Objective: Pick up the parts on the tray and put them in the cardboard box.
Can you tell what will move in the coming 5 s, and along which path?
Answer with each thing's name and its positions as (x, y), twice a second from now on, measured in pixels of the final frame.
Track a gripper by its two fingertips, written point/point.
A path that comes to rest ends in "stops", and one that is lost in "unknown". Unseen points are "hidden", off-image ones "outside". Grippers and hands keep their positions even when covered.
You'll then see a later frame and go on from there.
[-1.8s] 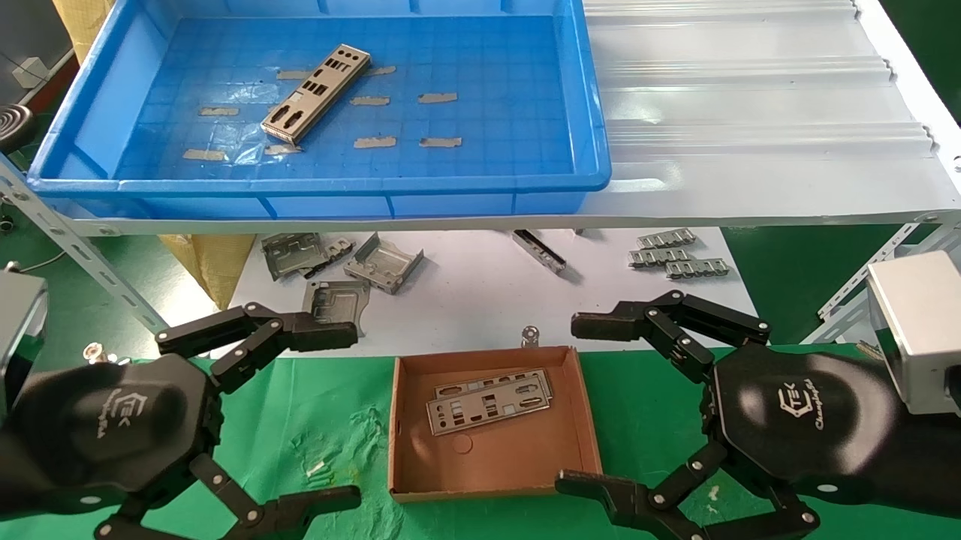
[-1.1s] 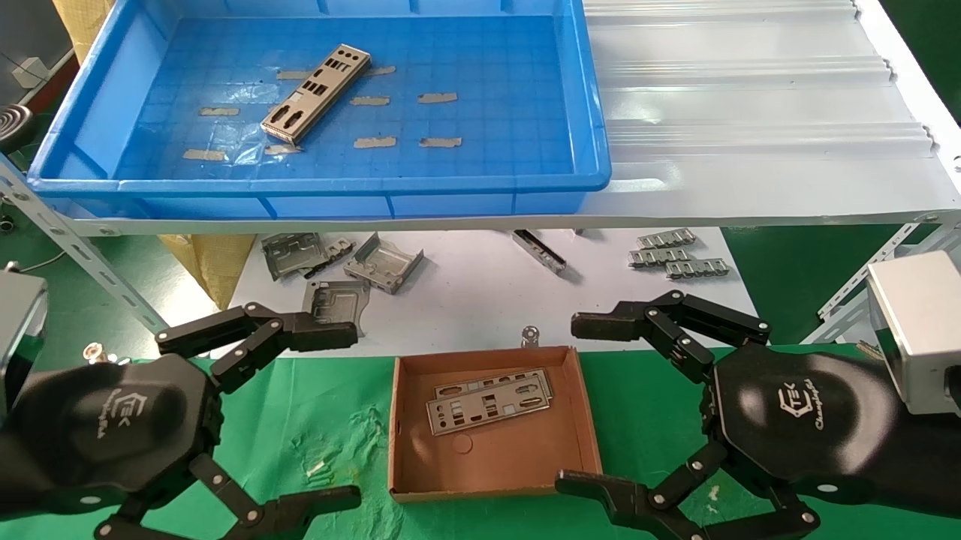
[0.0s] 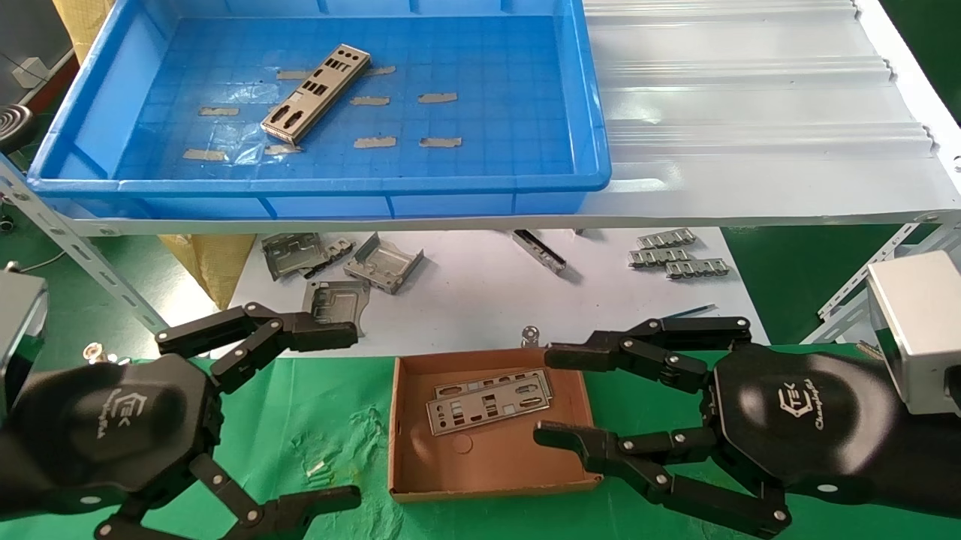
metal I/O shield plate: (315, 91) (315, 91) (315, 91) (315, 91) (315, 91) (315, 91) (315, 91) (315, 91) (315, 91) (312, 88) (312, 70)
left gripper: (356, 334)/(359, 495) (356, 334)/(359, 495) (356, 334)/(359, 495) (356, 334)/(359, 495) (367, 247)/(383, 378) (365, 97)/(406, 171) (315, 46)/(373, 91) (307, 43)/(366, 79) (311, 51)/(363, 80) (320, 51)/(354, 67) (324, 32)/(356, 48)
right gripper: (547, 355)/(535, 434) (539, 381)/(535, 401) (538, 385)/(536, 398) (538, 387)/(536, 396) (538, 387)/(536, 396) (538, 385)/(536, 398) (539, 380)/(535, 404) (550, 358)/(540, 434) (562, 334)/(547, 466) (572, 326)/(557, 482) (572, 326)/(557, 482)

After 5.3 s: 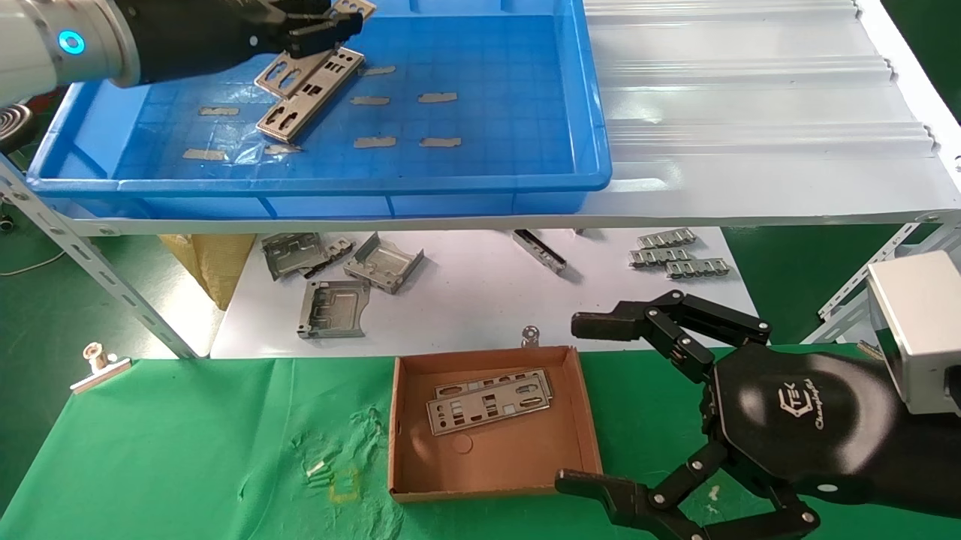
metal I/O shield plate: (315, 45) (381, 83) (411, 186) (441, 289) (471, 391) stops
left gripper: (330, 4)/(362, 23) (417, 30)/(440, 64) (451, 142)/(468, 177) (485, 253)/(497, 290) (518, 365)/(526, 403) (518, 362)/(527, 423) (518, 359)/(528, 443) (514, 353)/(526, 447) (481, 336)/(499, 435) (438, 315)/(456, 424) (393, 306)/(407, 430)

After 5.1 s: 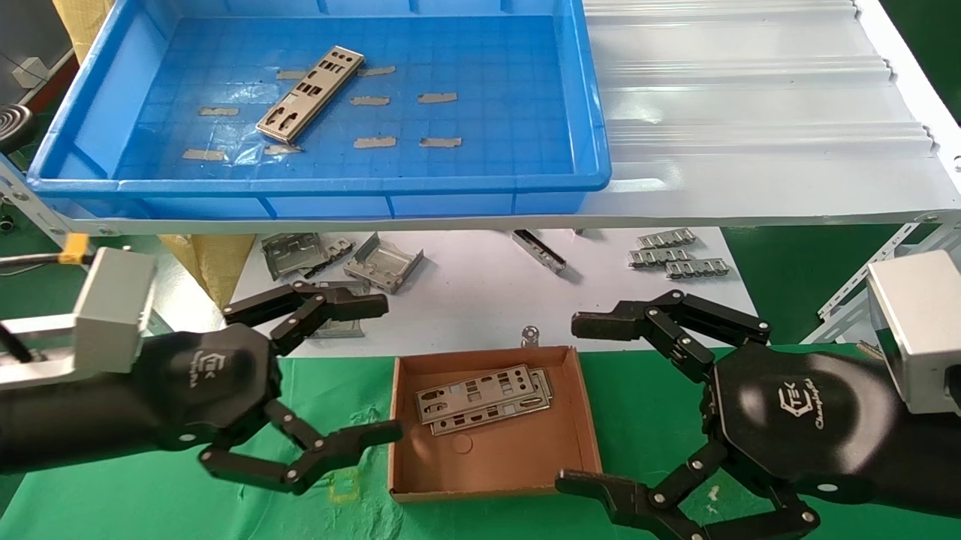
left gripper: (387, 305)/(401, 430) (357, 336)/(359, 500) stops

